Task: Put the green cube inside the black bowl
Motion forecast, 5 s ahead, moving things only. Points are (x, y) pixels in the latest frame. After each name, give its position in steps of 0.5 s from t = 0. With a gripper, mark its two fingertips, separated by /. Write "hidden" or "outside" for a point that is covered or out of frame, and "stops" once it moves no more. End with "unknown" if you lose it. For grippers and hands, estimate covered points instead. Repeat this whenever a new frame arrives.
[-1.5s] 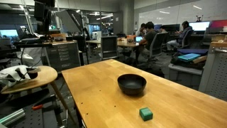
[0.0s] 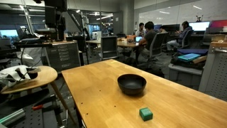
gripper: (55, 39)/(62, 40) (70, 46)/(75, 46) (90, 57)/(90, 54) (110, 71)/(106, 64) (128, 83)/(120, 74) (136, 95)/(126, 84) (143, 111)/(131, 98) (154, 121)/(140, 105) (154, 121)/(141, 106) (145, 121)/(139, 114) (147, 121)/(141, 113)

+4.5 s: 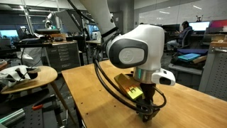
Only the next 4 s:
green cube: (146, 114) (147, 114) (143, 98) (139, 81) (135, 67) (133, 75) (131, 83) (131, 90) (131, 90)
gripper: (145, 121)/(139, 114) (147, 121)/(141, 113) (151, 104)/(145, 98) (149, 79)/(142, 76) (138, 70)/(132, 68) (131, 77)/(126, 75) (133, 86)/(129, 83) (136, 86)/(129, 80) (136, 71)/(126, 65)

